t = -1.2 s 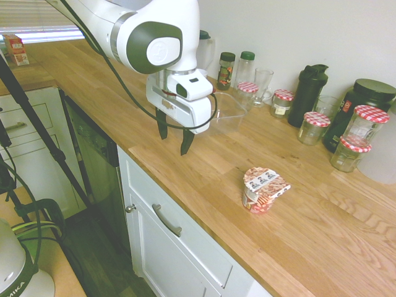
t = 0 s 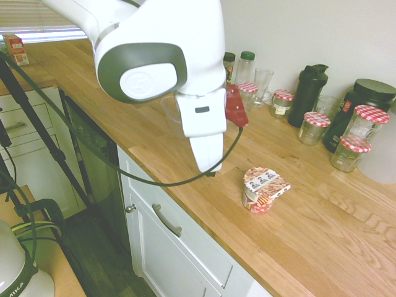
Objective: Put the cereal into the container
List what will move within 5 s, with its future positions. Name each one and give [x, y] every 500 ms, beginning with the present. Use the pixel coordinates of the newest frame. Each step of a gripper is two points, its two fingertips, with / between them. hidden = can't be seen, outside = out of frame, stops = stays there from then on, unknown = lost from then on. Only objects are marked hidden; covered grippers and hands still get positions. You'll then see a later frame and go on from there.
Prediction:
red and white cereal cup: [262, 191] [262, 191] [265, 191] [271, 191] [272, 186] [271, 183] [260, 149] [240, 117] [216, 88] [209, 85] [212, 101]
gripper: [210, 173]/[206, 144] [222, 203]/[223, 174] [239, 209]/[239, 180] [262, 205]/[260, 179] [274, 200]/[270, 175] [271, 199]/[268, 174] [262, 167]/[258, 146] [219, 78]/[216, 66] [218, 75]/[214, 67] [212, 95]/[208, 88] [215, 115]/[211, 106]

